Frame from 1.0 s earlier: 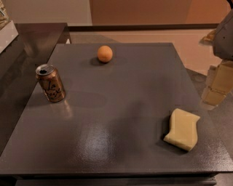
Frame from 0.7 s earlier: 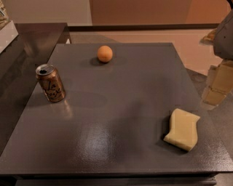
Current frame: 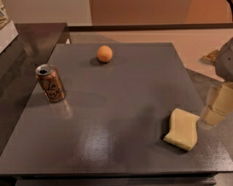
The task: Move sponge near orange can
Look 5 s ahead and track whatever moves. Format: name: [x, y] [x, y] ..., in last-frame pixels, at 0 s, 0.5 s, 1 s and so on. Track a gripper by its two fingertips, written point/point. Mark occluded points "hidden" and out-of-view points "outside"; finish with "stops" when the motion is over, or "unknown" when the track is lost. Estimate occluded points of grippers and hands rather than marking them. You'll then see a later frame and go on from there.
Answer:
yellow sponge: [183, 129] [183, 129] [183, 129] [183, 129] [183, 129] [182, 129] [181, 130] [175, 120] [160, 106] [138, 95] [116, 90]
robot gripper: [200, 60]/[204, 126] [194, 76]/[197, 144] [187, 93]/[190, 162] [188, 98]/[188, 166] [189, 100]/[187, 166] [189, 105]/[186, 163] [186, 113]/[182, 153] [179, 105]/[175, 141] [164, 93]/[159, 125] [142, 83]/[138, 113] [120, 77]/[118, 105]

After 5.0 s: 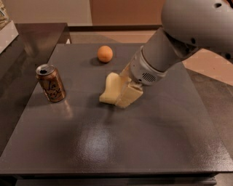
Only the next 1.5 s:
yellow sponge: [116, 90] [96, 89] [82, 90] [78, 93]
robot gripper: [120, 77]/[118, 105] [100, 76]/[99, 103] [86, 78]/[85, 105] [82, 81]/[82, 107]

